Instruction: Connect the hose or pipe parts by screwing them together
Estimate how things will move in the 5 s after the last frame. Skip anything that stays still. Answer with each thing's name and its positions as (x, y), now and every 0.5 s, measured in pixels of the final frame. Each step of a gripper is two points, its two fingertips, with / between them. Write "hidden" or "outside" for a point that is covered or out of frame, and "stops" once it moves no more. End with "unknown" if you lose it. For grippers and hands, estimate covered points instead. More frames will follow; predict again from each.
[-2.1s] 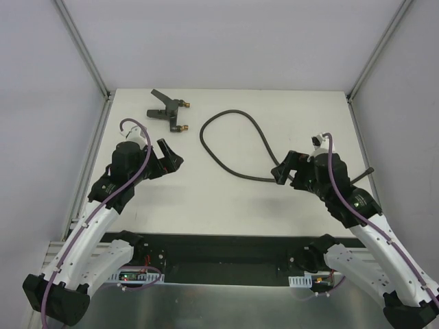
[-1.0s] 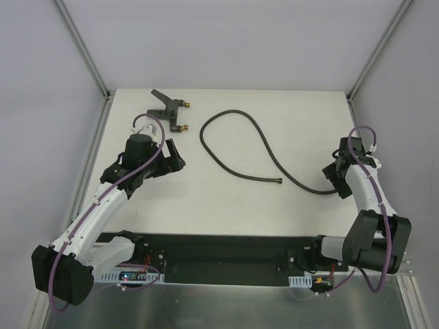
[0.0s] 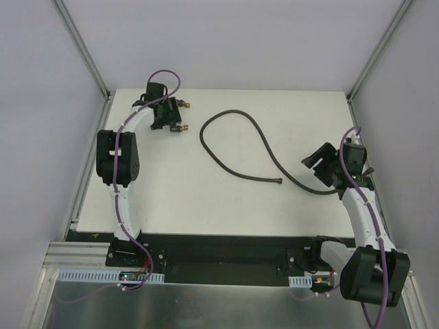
dark grey faucet with brass fittings: (169, 111) (170, 111) (170, 114) (173, 125) (183, 145) stops
robot's left gripper: (164, 126)/(180, 122) (166, 127)/(180, 124) (173, 125)/(175, 125) (175, 141)/(177, 140) (182, 161)/(184, 160) (184, 162)/(186, 161) (184, 162)/(187, 162) (184, 162)/(187, 162) (181, 161)/(188, 159) (178, 168)/(186, 158) (186, 170)/(187, 159)
robot's right gripper: (303, 161)/(315, 172) (300, 157)/(311, 167) (299, 154)/(309, 165) (261, 159)/(272, 163) (202, 154)/(213, 153) (194, 165)/(203, 164) (191, 163)/(197, 164) (192, 165)/(197, 166) (193, 164)/(194, 165) (189, 164)/(191, 164) (189, 163)/(191, 164)

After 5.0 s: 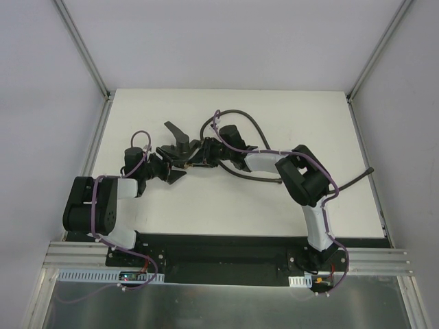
dark grey faucet with brass fittings: (181, 145) (181, 145) (182, 145) (183, 145) (182, 146) (175, 143) (171, 144) (172, 146) (174, 147) stops
dark flexible hose: (270, 156) (270, 156) (271, 156) (271, 156) (271, 156) (271, 156) (271, 156) (271, 156) (271, 156) (264, 153) (246, 149)
robot's left gripper: (186, 170)/(187, 159) (184, 166)/(185, 159) (184, 165)/(185, 159) (186, 165)/(187, 160) (186, 167)/(186, 162) (173, 161)/(174, 156) (167, 163)/(168, 158) (166, 164)/(167, 160) stops
robot's right gripper: (189, 164)/(191, 164) (190, 163)/(192, 164) (190, 163)/(192, 164) (190, 164)/(192, 165) (206, 162)/(214, 169) (273, 148)/(286, 155) (337, 170)/(347, 180) (343, 180)/(353, 189) (338, 189)/(343, 194) (335, 179)/(335, 179) (273, 155)/(273, 155)

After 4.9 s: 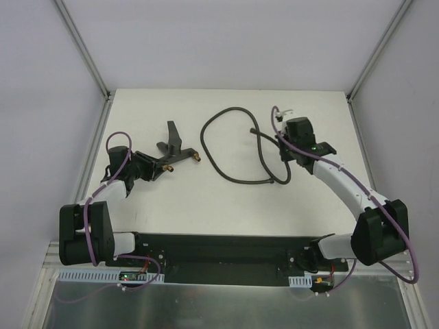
dark grey faucet with brass fittings: (174, 149) (174, 149) (174, 149) (173, 148) (173, 148) (173, 148) (173, 148) (173, 148) (176, 150) (195, 157) (197, 158)
dark flexible hose: (248, 148) (236, 155) (238, 159) (240, 160) (241, 162) (241, 162) (241, 162) (241, 162) (241, 162) (243, 160) (245, 160)
robot's left gripper: (165, 166)/(166, 161) (166, 167)/(167, 162) (165, 167)/(166, 162) (164, 166)/(165, 162) (164, 166)/(165, 161) (164, 166)/(165, 161) (164, 166)/(165, 161) (164, 166)/(165, 161) (166, 167)/(167, 163) (188, 176)/(189, 172) (194, 179)/(195, 175)
robot's right gripper: (282, 152)/(283, 152) (250, 180)/(250, 180) (240, 195)/(251, 187) (222, 179)/(229, 175) (220, 178)/(226, 174) (220, 177)/(225, 175) (219, 177)/(225, 174) (222, 177)/(226, 176) (223, 173)/(224, 172) (215, 180)/(217, 178) (225, 181)/(227, 180)

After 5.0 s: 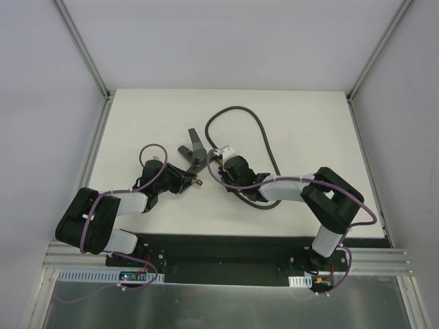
dark flexible hose: (246, 160) (242, 154) (240, 153) (242, 155) (244, 157) stops
robot's right gripper: (224, 181)/(226, 180) (211, 166)/(213, 166) (204, 159)/(206, 158) (220, 171)/(221, 169) (217, 180)/(218, 178) (213, 182)/(214, 180) stops

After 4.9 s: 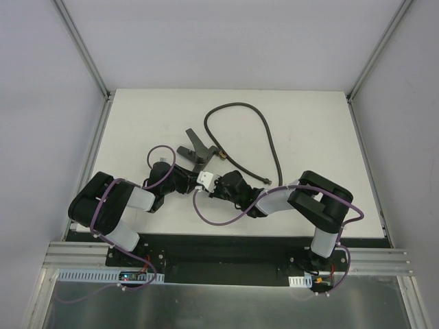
robot's right gripper: (211, 184)/(212, 182) (210, 184)/(211, 182) (209, 186)/(210, 184) (207, 183)/(209, 182) (206, 181)/(207, 180) (207, 179)/(208, 178) (209, 181)/(211, 180) (208, 180)/(210, 179) (208, 177)/(209, 176) (209, 176)/(209, 176) (212, 171)/(214, 170)

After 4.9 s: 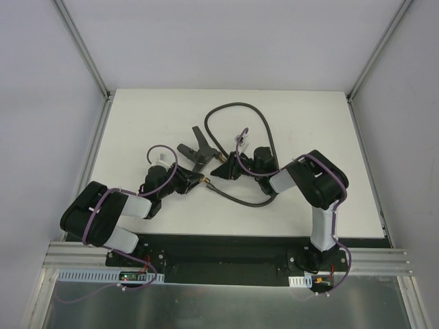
dark grey faucet with brass fittings: (202, 156) (208, 162) (202, 160) (205, 167) (207, 167) (203, 166) (189, 162) (195, 161) (200, 158) stops
robot's left gripper: (201, 178)/(203, 175) (199, 182)/(201, 179) (187, 177)/(189, 174) (192, 186)/(195, 183) (194, 186)/(196, 183) (191, 186)/(194, 182) (188, 185)/(191, 181) (194, 184)/(196, 180) (197, 181)/(199, 177) stops
robot's right gripper: (211, 172)/(213, 172) (214, 170)/(219, 168) (206, 191)/(211, 183) (207, 197)/(212, 189) (209, 194)/(209, 193) (213, 177)/(215, 176) (202, 165)/(203, 164) (206, 168)/(207, 167) (219, 182)/(221, 180) (214, 183)/(215, 182) (209, 186)/(210, 184)

